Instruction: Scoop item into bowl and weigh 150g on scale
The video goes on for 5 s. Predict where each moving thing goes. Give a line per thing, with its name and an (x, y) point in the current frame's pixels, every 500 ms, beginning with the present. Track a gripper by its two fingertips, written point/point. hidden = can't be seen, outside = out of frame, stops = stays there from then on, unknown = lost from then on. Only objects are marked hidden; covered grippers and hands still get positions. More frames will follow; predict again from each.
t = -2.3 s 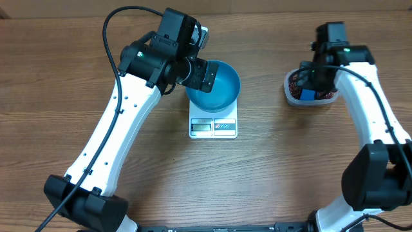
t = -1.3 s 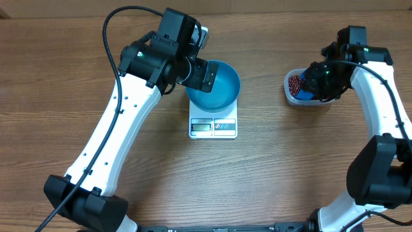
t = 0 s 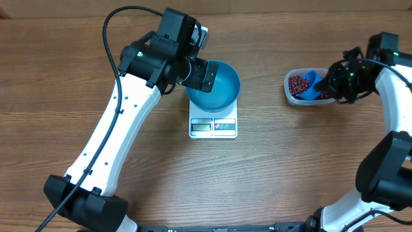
blue scoop: (311, 85) (310, 83) (313, 80) (318, 77) stops
robot's left gripper: (179, 67)/(212, 76) (179, 67)/(212, 76) (179, 67)/(212, 77) (197, 76)/(215, 87) (212, 90)/(212, 90) (228, 103)/(228, 103) (236, 124)/(236, 124) (240, 127)/(240, 127) (228, 122)/(228, 122) (225, 126)/(225, 126) (221, 126)/(221, 126)
robot's right gripper: (317, 88)/(317, 88) (318, 86)/(318, 86) (324, 84)/(324, 84) (330, 83)/(330, 83) stops

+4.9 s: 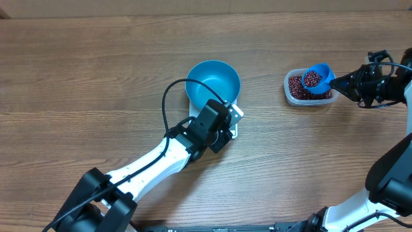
robot's left gripper: (222, 127)/(222, 127) (221, 128)/(221, 128) (220, 127)/(220, 127) (214, 122)/(214, 122) (217, 125)/(217, 125) stops

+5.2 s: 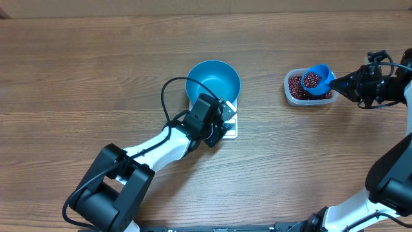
robot's left gripper: (219, 125)/(219, 126) (219, 126)/(219, 126) (217, 128)/(217, 128) (217, 127)/(217, 127) (214, 132)/(215, 133) (190, 122)/(214, 146) (173, 118)/(198, 143) (175, 117)/(195, 146) (173, 110)/(195, 138) (174, 114)/(195, 141) (174, 114)/(195, 141)

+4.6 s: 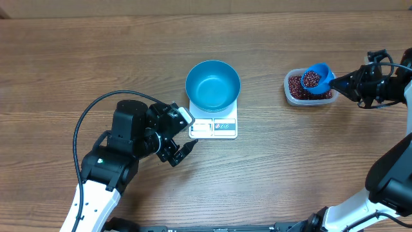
blue scoop: (319, 79) (318, 72) (319, 56) (267, 52) (228, 61) (224, 63) (220, 66) (218, 67) hidden hidden hidden
robot's right gripper: (331, 85)/(331, 85) (335, 77)/(335, 78) (331, 63)/(331, 63) (281, 59)/(281, 59) (240, 67)/(240, 67) (231, 72)/(231, 72) (228, 74)/(228, 74) (230, 77)/(230, 77) (229, 77)/(229, 77) (225, 83)/(225, 83) (227, 83)/(227, 83)

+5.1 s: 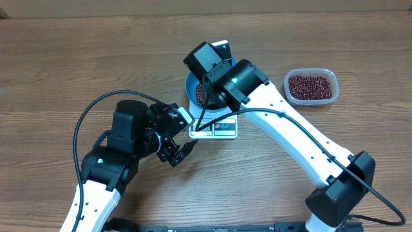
robot's right gripper: (226, 83)/(226, 83) (231, 85)/(231, 85) (302, 63)/(302, 63) (328, 67)/(328, 67) (318, 80)/(318, 80) (318, 86)/(318, 86) (319, 87)/(319, 87) (312, 86)/(312, 86) (308, 86)/(308, 86) (314, 83)/(314, 83) (312, 85)/(312, 85)

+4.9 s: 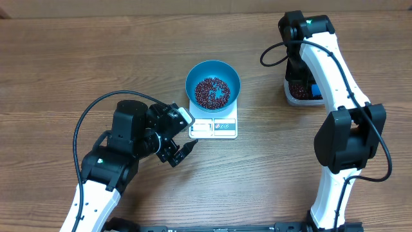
blue scoop: (315, 88) (312, 90) (309, 90) (307, 90) (307, 90) (308, 90) (310, 89) (311, 87) stops
robot's right gripper: (313, 83)/(313, 83) (308, 89)/(308, 89) (300, 90)/(300, 90) (295, 90)/(295, 90) (296, 88)/(296, 89) (300, 87)/(300, 87) (306, 86)/(306, 86) (312, 84)/(312, 84) (310, 84)/(311, 84) (309, 84)/(309, 84) (315, 84)/(315, 84)

